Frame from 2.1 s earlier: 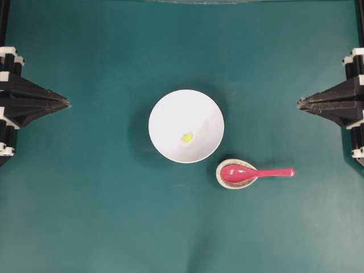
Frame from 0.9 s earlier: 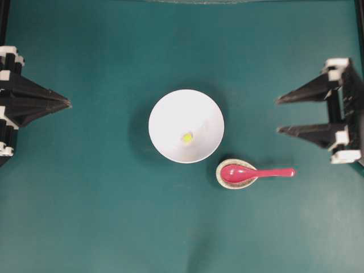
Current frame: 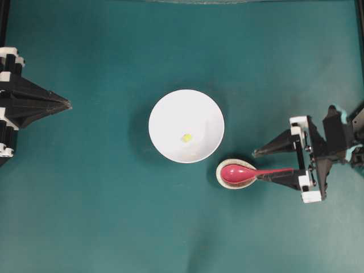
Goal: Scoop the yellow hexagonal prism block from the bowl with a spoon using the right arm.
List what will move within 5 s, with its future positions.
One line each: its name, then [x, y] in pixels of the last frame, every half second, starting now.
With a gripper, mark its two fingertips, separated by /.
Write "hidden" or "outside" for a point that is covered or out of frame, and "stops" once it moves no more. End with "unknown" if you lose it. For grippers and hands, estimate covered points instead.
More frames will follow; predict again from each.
red soup spoon: [255, 173] [255, 173] [255, 173] [255, 173] [255, 173] [254, 173] [253, 174] [250, 167] [243, 151] [232, 133] [220, 122]
robot's right gripper: [263, 181]/[258, 146] [264, 189]/[260, 155] [269, 187]/[265, 154] [270, 188]/[267, 155] [270, 186]/[267, 156] [269, 184]/[267, 158] [268, 181]/[266, 161] [271, 176]/[268, 155] [254, 158]/[254, 136] [248, 137]/[249, 117] [234, 126]/[237, 107]

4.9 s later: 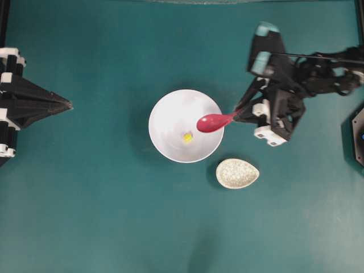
red soup spoon: [222, 121] [212, 126] [213, 130] [208, 132] [198, 133] [189, 130] [183, 127] [180, 121] [200, 124] [228, 137] [257, 151]
yellow hexagonal prism block: [187, 138] [187, 138] [187, 138] [185, 136] [179, 132] [171, 126] [170, 122] [181, 130] hidden hidden [181, 130]
robot's right gripper: [237, 125]/[240, 106] [224, 129]/[227, 110] [224, 130]/[228, 112] [220, 136]/[224, 118] [207, 136]/[211, 118] [195, 132]/[199, 114] [192, 129]/[197, 111] [192, 124]/[196, 110] [216, 125]/[218, 110] [262, 131]/[263, 116] [278, 157]/[279, 142]

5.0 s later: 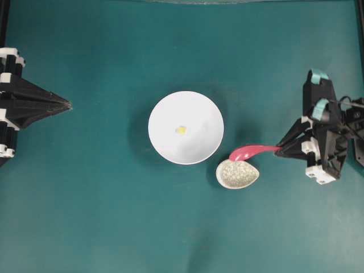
red soup spoon: [257, 151] [256, 166] [254, 173] stops
robot's left gripper: [65, 102]/[65, 109] [65, 102]/[64, 109] [65, 102]/[65, 109] [65, 102]/[65, 109] [66, 102]/[66, 110] [67, 102]/[66, 110] [73, 105]/[73, 112] stops
robot's right gripper: [278, 157]/[279, 143] [274, 175]/[274, 160] [273, 183]/[273, 154] [264, 180]/[262, 149] [266, 172]/[264, 141] [264, 185]/[262, 154] [267, 186]/[266, 155] [269, 190]/[267, 158] [270, 190]/[267, 158] [269, 184]/[268, 158] [269, 184]/[268, 158]

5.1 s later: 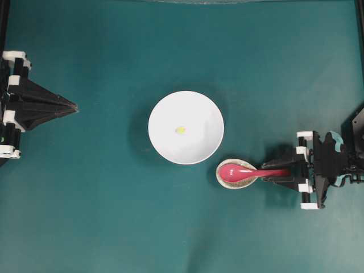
robot's right gripper: [269, 184]/[268, 158] [269, 182]/[268, 162] [274, 181]/[273, 161] [274, 181]/[273, 162] [274, 182]/[273, 164] [273, 180]/[273, 161] [274, 184]/[273, 158] [267, 179]/[268, 152] [264, 178]/[265, 151] [265, 179]/[265, 152] [266, 181]/[266, 154]

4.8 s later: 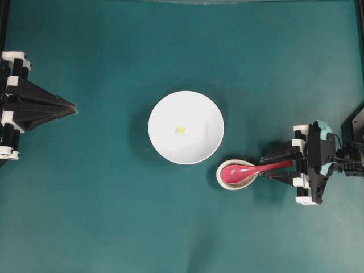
robot's right gripper: [266, 180]/[266, 153] [267, 182]/[266, 155] [267, 182]/[266, 155] [268, 182]/[267, 155] [268, 184]/[266, 156] [265, 182]/[263, 155] [265, 182]/[263, 156] [265, 179]/[263, 159] [264, 179]/[263, 159] [266, 181]/[264, 161] [270, 182]/[268, 162]

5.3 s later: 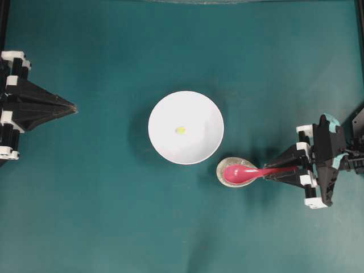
red soup spoon: [258, 173] [252, 167] [243, 149] [235, 126] [227, 120] [216, 120] [210, 123] [207, 127] [205, 129] [197, 125] [192, 123]
yellow hexagonal prism block: [181, 130] [181, 130] [181, 130] [181, 130] [181, 130] [181, 130] [181, 130] [181, 130] [181, 130] [173, 130] [168, 129]
robot's right gripper: [270, 181]/[269, 161] [264, 176]/[264, 156] [255, 158]/[257, 140] [250, 133]/[253, 114] [247, 127]/[251, 109] [231, 127]/[235, 109] [228, 127]/[233, 109] [222, 134]/[227, 116] [218, 135]/[223, 117] [209, 133]/[214, 116] [197, 129]/[203, 112]

